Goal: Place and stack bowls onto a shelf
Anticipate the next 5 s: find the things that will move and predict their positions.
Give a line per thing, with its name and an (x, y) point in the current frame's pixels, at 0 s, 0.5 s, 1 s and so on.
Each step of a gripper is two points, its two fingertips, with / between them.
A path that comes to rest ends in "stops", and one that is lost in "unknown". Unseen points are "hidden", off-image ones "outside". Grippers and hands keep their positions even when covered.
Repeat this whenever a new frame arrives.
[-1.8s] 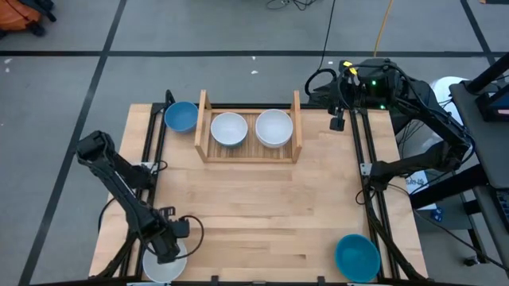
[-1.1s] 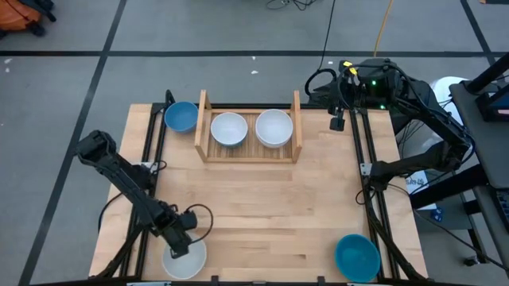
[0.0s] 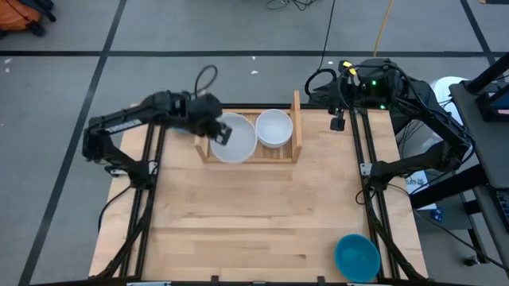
white bowl: (233, 138) (232, 130) (230, 122) (228, 122) (223, 124) (224, 130) stops
robot's left gripper: (220, 132)/(220, 132) (213, 107)/(213, 107) (216, 110)/(217, 110) (217, 112)/(217, 112) (215, 111)/(215, 111) (220, 117)/(220, 117) (222, 116)/(222, 117) (219, 114)/(219, 116) (222, 110)/(223, 112) (229, 104)/(230, 106) (229, 107)/(229, 107)

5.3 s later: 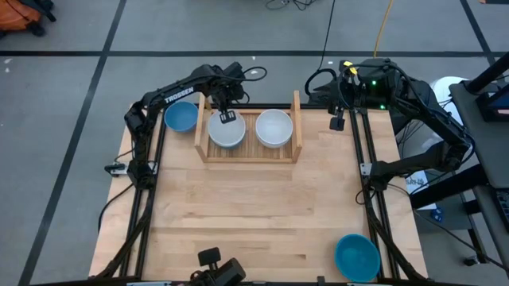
robot's left gripper: (227, 107)/(227, 107) (226, 106)/(226, 106) (224, 99)/(224, 99) (207, 113)/(207, 114) (194, 128)/(194, 128) (179, 134)/(179, 134) stops
robot's right gripper: (313, 100)/(314, 91) (313, 100)/(314, 91) (325, 107)/(327, 98) (349, 130)/(350, 124) (348, 155)/(348, 155) (355, 191)/(355, 191) (352, 219)/(352, 217) (346, 233)/(346, 229) (350, 237)/(349, 234) (350, 244)/(348, 240) (351, 247)/(349, 243)

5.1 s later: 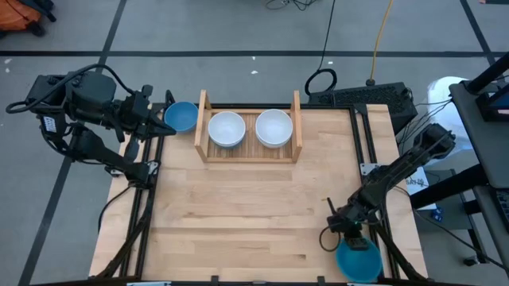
teal bowl: (358, 259) (326, 247) (289, 211) (273, 152) (265, 122) (272, 121) (276, 122) stops
robot's left gripper: (176, 133)/(176, 134) (176, 133)/(176, 133) (177, 126)/(177, 126) (177, 126)/(177, 126) (177, 126)/(177, 126) (177, 126)/(177, 126) (177, 126)/(177, 126) (177, 126)/(177, 126) (177, 126)/(177, 126) (177, 126)/(177, 126) (178, 120)/(178, 121)
robot's right gripper: (348, 247)/(346, 243) (318, 234)/(318, 233) (281, 197)/(281, 197) (270, 126)/(270, 126) (265, 102)/(265, 102) (271, 104)/(271, 104) (277, 112)/(277, 112) (274, 115)/(274, 115) (275, 116)/(275, 115) (272, 113)/(273, 107) (268, 107)/(269, 102)

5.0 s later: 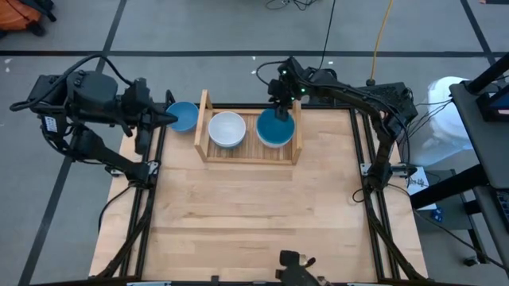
robot's left gripper: (178, 120)/(178, 121) (185, 113)/(185, 114) (186, 103)/(186, 105) (174, 93)/(180, 96) (171, 115)/(177, 114) (174, 124)/(180, 122) (170, 119)/(175, 115) (175, 130)/(179, 126) (178, 137)/(182, 133) (179, 134)/(182, 131) (181, 132)/(182, 132)
robot's right gripper: (268, 107)/(269, 102) (285, 95)/(285, 94) (318, 93)/(318, 90) (334, 97)/(335, 90) stops

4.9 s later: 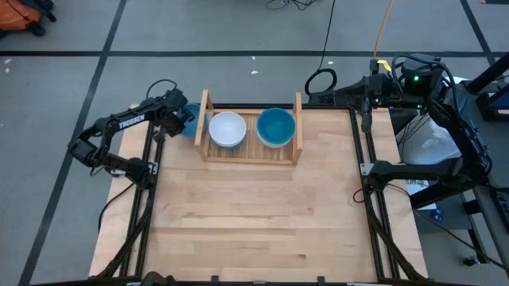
blue bowl: (190, 120) (190, 106) (202, 106) (213, 107) (225, 108) (227, 114) (229, 120) (232, 125) stops
robot's left gripper: (179, 136)/(180, 135) (179, 116)/(179, 116) (176, 99)/(176, 99) (179, 82)/(179, 82) (207, 102)/(207, 102) (218, 112)/(219, 112) (216, 114)/(217, 114) (216, 117)/(216, 117) (219, 117)/(222, 118) (219, 108)/(222, 109) (219, 102)/(222, 103)

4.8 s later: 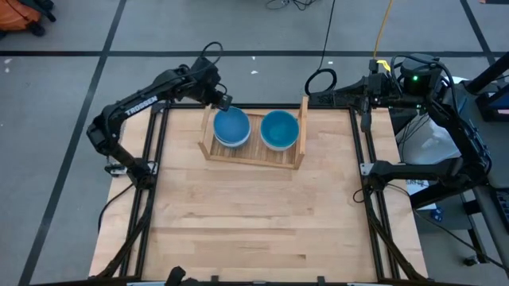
white bowl: (232, 130) (232, 130) (232, 130) (232, 130) (232, 130) (232, 129) (234, 128) (237, 127) (239, 125) (240, 123) (240, 127)
teal bowl: (279, 129) (279, 129) (279, 129) (279, 129) (279, 129) (279, 129) (281, 126) (284, 123) (286, 120) stops
blue bowl: (231, 125) (231, 125) (231, 125) (231, 125) (231, 125) (231, 125) (233, 124) (236, 122) (238, 120) (239, 118) (240, 122)
wooden shelf: (254, 135) (254, 135) (254, 135) (254, 135) (254, 135) (254, 135) (256, 133) (258, 131) (261, 129) stops
deep white bowl: (279, 132) (279, 132) (279, 132) (279, 132) (279, 132) (279, 132) (281, 129) (284, 126) (286, 123) stops
robot's left gripper: (221, 100)/(224, 101) (212, 108)/(212, 108) (199, 143)/(199, 143) (198, 163)/(198, 163) (204, 168)/(204, 168) (208, 160)/(208, 160) (205, 155)/(205, 155) (209, 152)/(209, 152) (212, 150)/(212, 150) (216, 145)/(216, 145) (215, 139)/(215, 139)
robot's right gripper: (335, 98)/(336, 91) (337, 105)/(337, 105) (325, 134)/(325, 134) (312, 158)/(312, 158) (300, 167)/(300, 167) (297, 165)/(297, 165) (289, 167)/(289, 167) (295, 156)/(295, 156) (297, 146)/(297, 146) (301, 140)/(301, 140) (308, 137)/(308, 137)

